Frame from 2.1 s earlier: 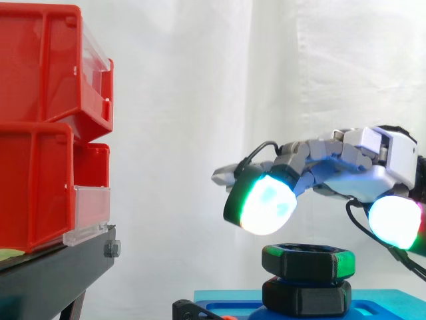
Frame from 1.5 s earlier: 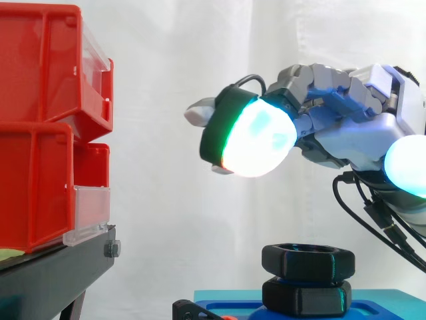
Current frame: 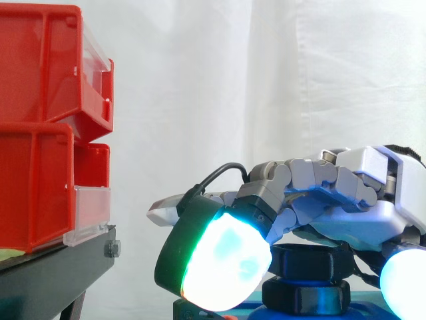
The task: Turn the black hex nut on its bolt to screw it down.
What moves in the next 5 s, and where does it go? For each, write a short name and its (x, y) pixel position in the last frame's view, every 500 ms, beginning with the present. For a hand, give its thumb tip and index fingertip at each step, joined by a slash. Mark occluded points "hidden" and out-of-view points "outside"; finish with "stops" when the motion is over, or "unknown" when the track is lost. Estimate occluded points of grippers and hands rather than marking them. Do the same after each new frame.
robot hand with glowing fingertips: (401, 289)/(221, 293) (392, 259)/(228, 260) (380, 240)/(236, 237) (375, 256)/(247, 251) (380, 284)/(258, 281) (378, 284)/(258, 277) (376, 273)/(248, 258) (385, 251)/(247, 234) (392, 230)/(246, 209) (395, 229)/(241, 201) (389, 278)/(234, 258)

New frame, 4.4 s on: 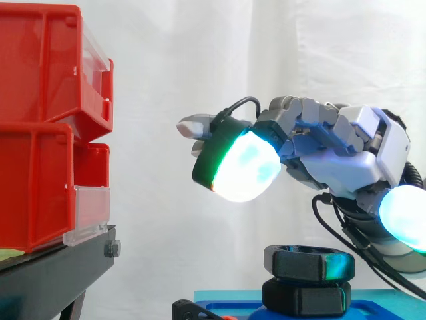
robot hand with glowing fingertips: (397, 217)/(244, 188) (389, 276)/(232, 255) (390, 286)/(243, 272) (388, 287)/(241, 273) (381, 276)/(242, 257) (373, 250)/(254, 233) (388, 207)/(266, 199) (393, 179)/(266, 185) (377, 150)/(255, 171) (363, 118)/(255, 154) (329, 133)/(222, 168)

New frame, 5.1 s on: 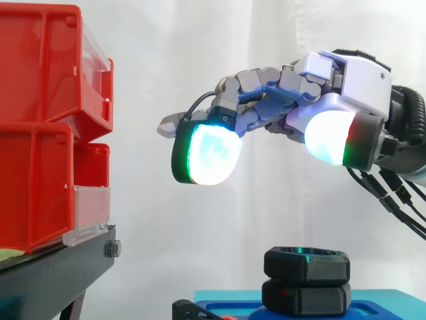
robot hand with glowing fingertips: (321, 139)/(213, 172) (333, 171)/(205, 203) (336, 246)/(203, 271) (353, 263)/(211, 292) (388, 270)/(232, 301) (390, 265)/(239, 295) (385, 262)/(242, 289) (378, 260)/(244, 283) (377, 256)/(247, 274) (377, 248)/(251, 260) (382, 218)/(260, 225)

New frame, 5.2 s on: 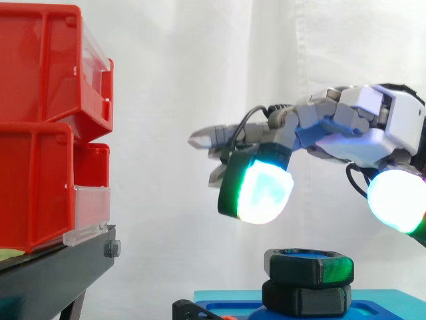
robot hand with glowing fingertips: (385, 207)/(264, 211) (359, 230)/(246, 200) (340, 242)/(223, 223) (342, 235)/(214, 229) (358, 232)/(218, 232) (382, 263)/(229, 264) (385, 266)/(236, 270) (385, 256)/(232, 259) (385, 243)/(225, 245) (391, 264)/(234, 271) (389, 265)/(236, 273)

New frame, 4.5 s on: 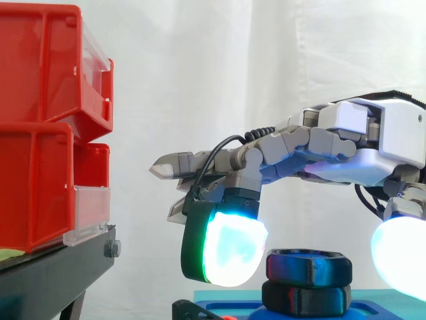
robot hand with glowing fingertips: (391, 264)/(234, 271) (389, 265)/(236, 273) (386, 261)/(240, 266) (383, 254)/(250, 253) (389, 239)/(248, 236) (398, 221)/(235, 216) (389, 231)/(233, 218) (368, 261)/(236, 235) (369, 282)/(241, 244) (380, 267)/(247, 239) (378, 257)/(250, 237)

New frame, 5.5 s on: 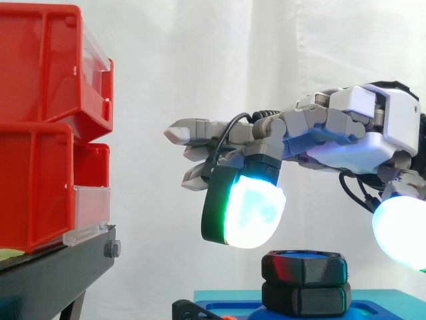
robot hand with glowing fingertips: (391, 240)/(253, 233) (375, 249)/(243, 239) (360, 257)/(232, 246) (357, 262)/(222, 261) (367, 277)/(232, 276) (366, 289)/(237, 285) (362, 291)/(237, 285) (363, 294)/(238, 284) (371, 261)/(247, 255) (387, 170)/(268, 179) (403, 79)/(289, 104)

